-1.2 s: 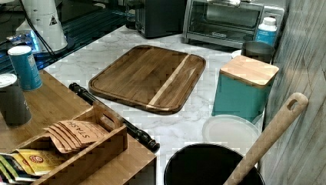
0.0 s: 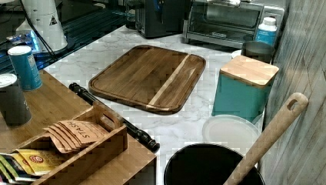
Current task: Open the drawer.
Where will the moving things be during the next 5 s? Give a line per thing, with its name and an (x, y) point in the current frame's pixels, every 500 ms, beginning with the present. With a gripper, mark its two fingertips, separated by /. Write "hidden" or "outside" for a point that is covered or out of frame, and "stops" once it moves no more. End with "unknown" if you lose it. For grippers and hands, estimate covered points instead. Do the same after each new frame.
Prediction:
wooden drawer with black handle: (96, 135) (96, 135) (96, 135) (96, 135) (96, 135) (96, 135) (96, 135) (96, 135) (96, 135) (96, 135) (106, 128)
black robot gripper: (130, 25)/(160, 21) (128, 54)/(158, 47) (120, 68)/(150, 61) (110, 78)/(142, 72) (99, 88)/(133, 83) (95, 95)/(129, 94) (94, 101)/(128, 104) (93, 106)/(127, 115) (91, 107)/(128, 116) (93, 107)/(134, 114) (106, 103)/(146, 107)

